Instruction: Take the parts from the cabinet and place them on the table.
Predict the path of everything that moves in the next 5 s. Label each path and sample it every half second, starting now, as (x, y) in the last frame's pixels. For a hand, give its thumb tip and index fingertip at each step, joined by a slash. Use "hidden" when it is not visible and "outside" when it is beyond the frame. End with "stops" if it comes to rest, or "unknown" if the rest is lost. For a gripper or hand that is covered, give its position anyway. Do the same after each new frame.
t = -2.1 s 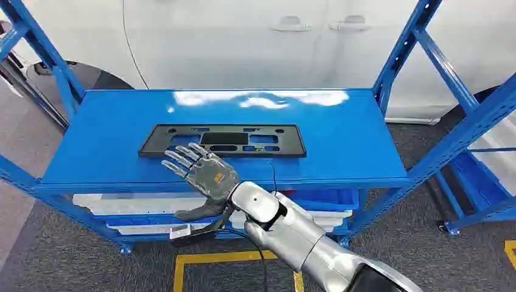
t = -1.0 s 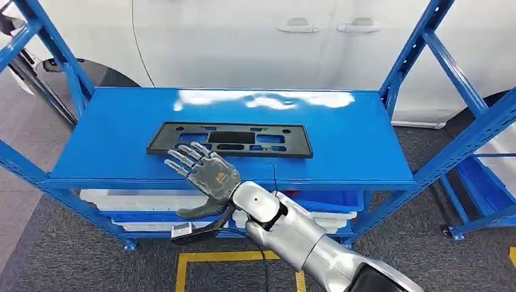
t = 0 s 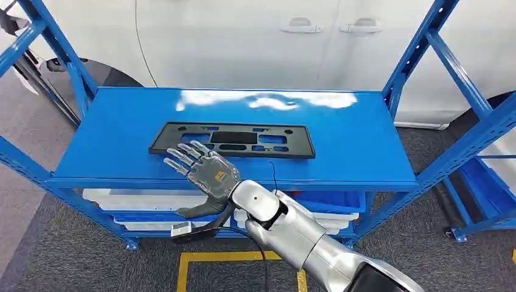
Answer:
black license plate holder: (232, 140) (232, 144) (230, 150) (223, 158) (227, 159) (222, 160) (225, 160) (228, 158) (225, 156) (194, 127) (140, 74)
right robot hand: (177, 212)/(164, 160) (178, 213)/(166, 161) (178, 212)/(166, 161) (183, 211)/(171, 160) (204, 204)/(191, 159) (230, 195)/(208, 156) (243, 183)/(219, 148) (246, 176)/(227, 152) (247, 173)/(233, 157) (230, 147)/(220, 129) (202, 102)/(197, 80)

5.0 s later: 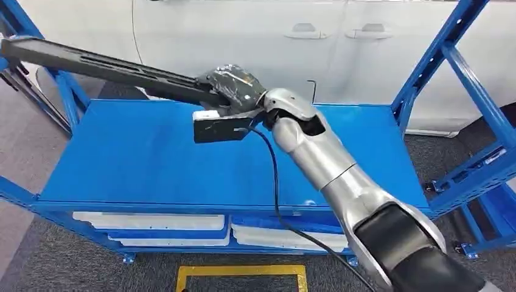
black license plate holder: (139, 76) (151, 53) (158, 56) (174, 72) (198, 81) (219, 87) (227, 89) (233, 86) (237, 85) stops
right robot hand: (202, 102)/(196, 81) (202, 89)/(214, 58) (214, 107)/(217, 74) (224, 126)/(230, 93) (237, 139)/(247, 104) (248, 149)/(261, 113) (251, 152)/(266, 116) (253, 148)/(269, 115) (254, 146)/(270, 114) stops

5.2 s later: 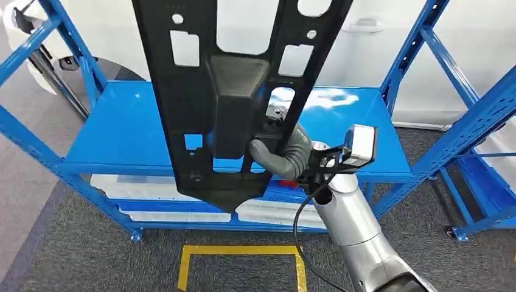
black license plate holder: (237, 81) (244, 75) (251, 72) (258, 71) (262, 72) (266, 71) (270, 73) (275, 77) (292, 90) (315, 106) (329, 114)
right robot hand: (252, 143)/(270, 111) (257, 137)/(274, 105) (261, 132)/(278, 102) (264, 130)/(282, 101) (267, 131)/(285, 104) (270, 132)/(287, 105) (272, 135)/(289, 107) (275, 138)/(293, 112) (285, 154)/(303, 130) (300, 176)/(318, 154) (308, 193)/(328, 171)

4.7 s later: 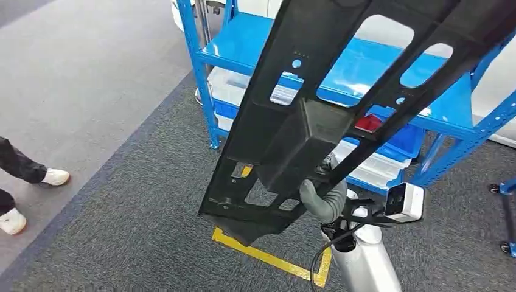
black license plate holder: (324, 111) (332, 117) (340, 119) (345, 123) (351, 124) (349, 124) (347, 122) (342, 124) (340, 123) (337, 123) (334, 121)
right robot hand: (306, 183)/(324, 162) (310, 199)/(330, 177) (315, 207)/(337, 186) (318, 216)/(340, 196) (321, 219)/(343, 199) (320, 221)/(343, 200) (318, 217)/(342, 196) (316, 219)/(340, 197) (316, 218)/(339, 196) (315, 218)/(338, 195) (313, 216)/(336, 192)

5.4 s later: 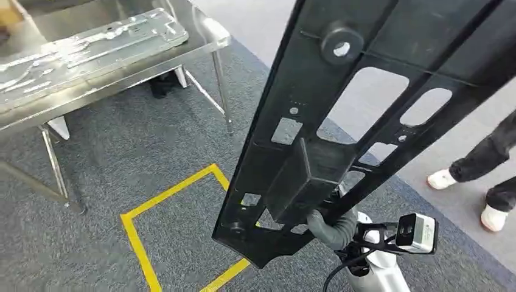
black license plate holder: (332, 119) (331, 119) (329, 120) (329, 119) (329, 116) (327, 113) (326, 111) (324, 113) (327, 109) stops
right robot hand: (312, 214)/(334, 190) (311, 213)/(333, 189) (310, 213)/(332, 188) (309, 212)/(332, 187) (310, 209)/(332, 185) (309, 207)/(331, 182) (308, 205)/(330, 180) stops

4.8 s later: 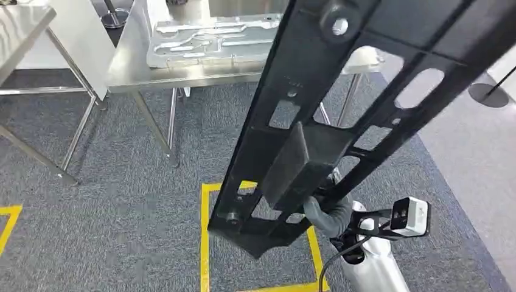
black license plate holder: (330, 105) (327, 112) (339, 118) (335, 136) (341, 148) (340, 144) (310, 115) (237, 79) (200, 106) (202, 142) (204, 177)
right robot hand: (309, 200)/(331, 176) (307, 207)/(330, 182) (312, 213)/(335, 190) (312, 229)/(335, 205) (315, 240)/(340, 217) (316, 234)/(341, 209) (305, 192)/(325, 165) (263, 109)/(268, 86) (234, 118)/(219, 96) (229, 133)/(216, 99) (224, 147)/(213, 102)

